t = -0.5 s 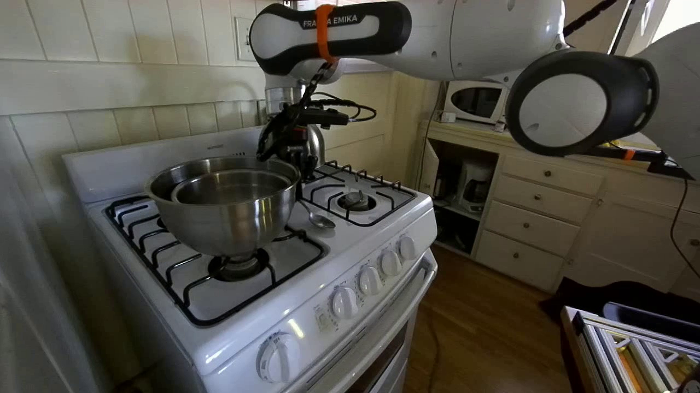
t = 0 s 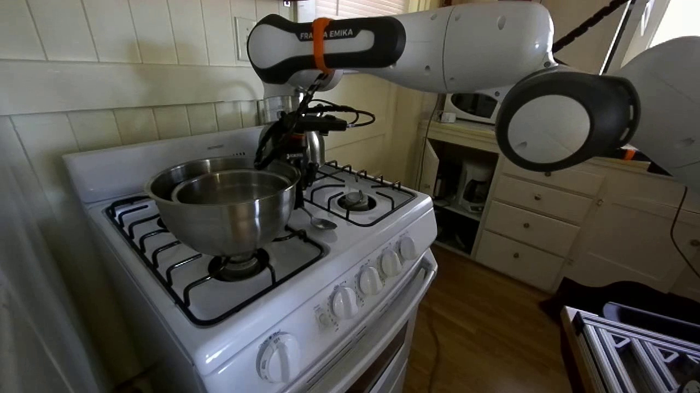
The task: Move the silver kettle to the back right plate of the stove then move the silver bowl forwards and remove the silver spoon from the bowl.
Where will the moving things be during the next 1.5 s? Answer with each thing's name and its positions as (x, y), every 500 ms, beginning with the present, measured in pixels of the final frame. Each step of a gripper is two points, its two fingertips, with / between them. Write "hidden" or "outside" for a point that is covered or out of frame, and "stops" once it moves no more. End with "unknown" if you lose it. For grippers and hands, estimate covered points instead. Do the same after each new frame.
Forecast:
gripper: (301, 209)/(296, 210) (303, 211)/(295, 213) (311, 202)/(284, 209) (316, 151)/(282, 152)

